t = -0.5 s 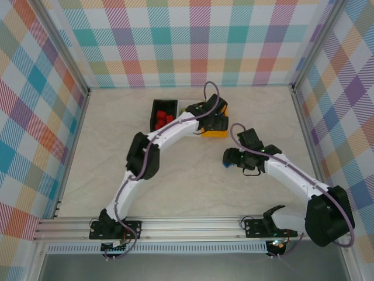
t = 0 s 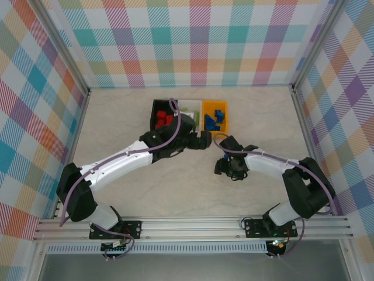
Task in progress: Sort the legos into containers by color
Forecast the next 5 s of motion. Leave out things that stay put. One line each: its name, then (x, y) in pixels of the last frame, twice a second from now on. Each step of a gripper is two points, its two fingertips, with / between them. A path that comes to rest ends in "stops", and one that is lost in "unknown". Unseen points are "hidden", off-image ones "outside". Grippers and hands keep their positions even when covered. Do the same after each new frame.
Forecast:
flat rectangular blue lego brick: (231, 154) hidden hidden hidden (231, 154) (231, 154) (231, 154) (230, 153) hidden hidden (220, 156)
robot's left gripper: (186, 135)/(207, 136) (175, 148)/(196, 150) (174, 149)/(195, 151) (174, 149)/(194, 151) (173, 155)/(193, 156) (173, 156)/(194, 157) (172, 158)/(192, 160) (171, 159)/(192, 161) (171, 160)/(191, 162) (170, 161)/(190, 163) (168, 162)/(189, 164)
robot's right gripper: (219, 172)/(233, 175) (222, 160)/(234, 163) (221, 162)/(231, 165) (221, 157)/(229, 158) (209, 113)/(218, 114) (215, 121)/(228, 124) (224, 149)/(239, 153) (220, 149)/(235, 152) (216, 153)/(231, 153) (212, 153)/(224, 150) (215, 154)/(220, 153)

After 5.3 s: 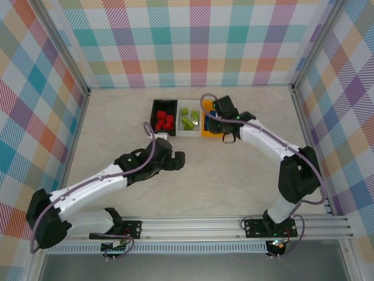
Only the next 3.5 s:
robot's left gripper: (159, 155)/(180, 156) (146, 154)/(168, 153) (135, 147)/(159, 145) (108, 142)/(129, 133) (110, 143)/(130, 139) (114, 142)/(134, 139) stops
robot's right gripper: (213, 126)/(219, 125) (206, 108)/(216, 108) (213, 106)/(234, 108) (235, 127)/(255, 133) (241, 129)/(262, 134) (258, 133)/(280, 138) (251, 137)/(271, 139) (251, 134)/(270, 136)

